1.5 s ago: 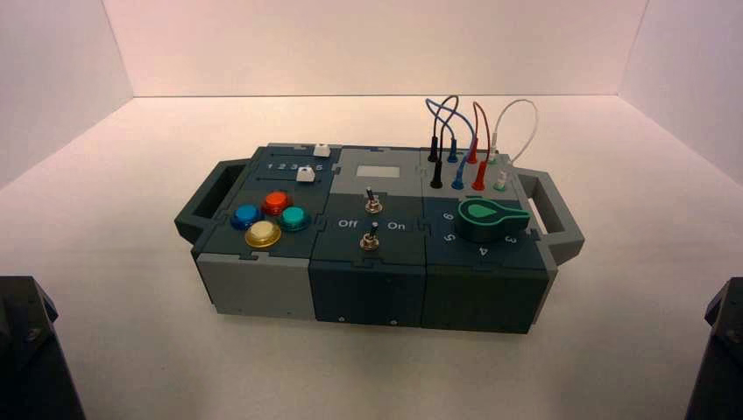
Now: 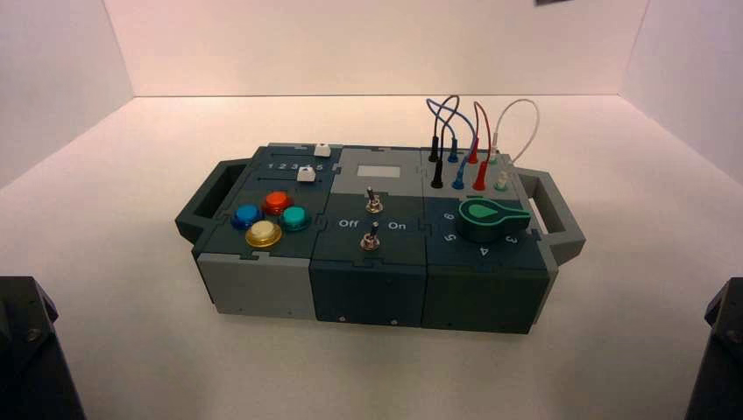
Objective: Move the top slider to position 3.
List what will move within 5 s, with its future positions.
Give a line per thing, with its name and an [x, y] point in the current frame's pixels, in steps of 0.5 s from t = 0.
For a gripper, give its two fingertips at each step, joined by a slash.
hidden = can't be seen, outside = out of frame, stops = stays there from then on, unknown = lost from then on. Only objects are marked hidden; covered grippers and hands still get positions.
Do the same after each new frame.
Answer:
white slider knob: [322, 150] [322, 150] [322, 150] [322, 150] [322, 150] [322, 150] [322, 150] [322, 150] [322, 150] [319, 150] [306, 149]
robot's left gripper: outside [229, 15]/[229, 15] [284, 57]/[284, 57] [262, 73]/[262, 73] [211, 72]/[212, 72] [210, 77]/[210, 77] stops
robot's right gripper: outside [506, 33]/[506, 33] [490, 47]/[491, 47] [449, 63]/[449, 63] [420, 90]/[420, 90] [373, 106]/[373, 106] [348, 126]/[348, 126] [345, 139]/[345, 139] [340, 144]/[340, 144] [334, 143]/[334, 143] [318, 146]/[319, 146]

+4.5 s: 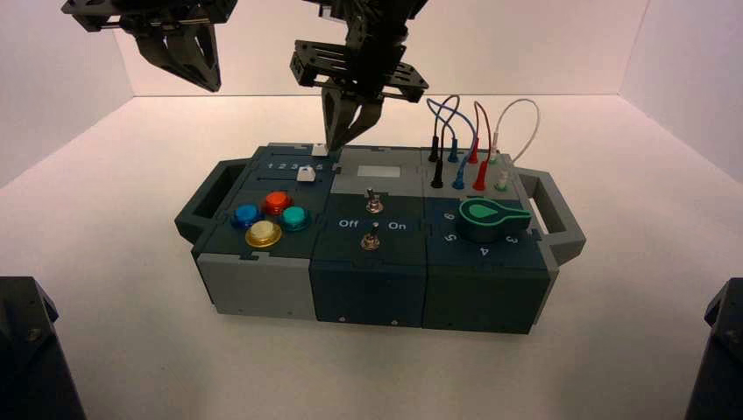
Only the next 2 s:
white slider knob: [319, 150] [306, 149] stops
robot's right gripper: [334, 143]/[334, 143] [318, 146]/[319, 146] stops

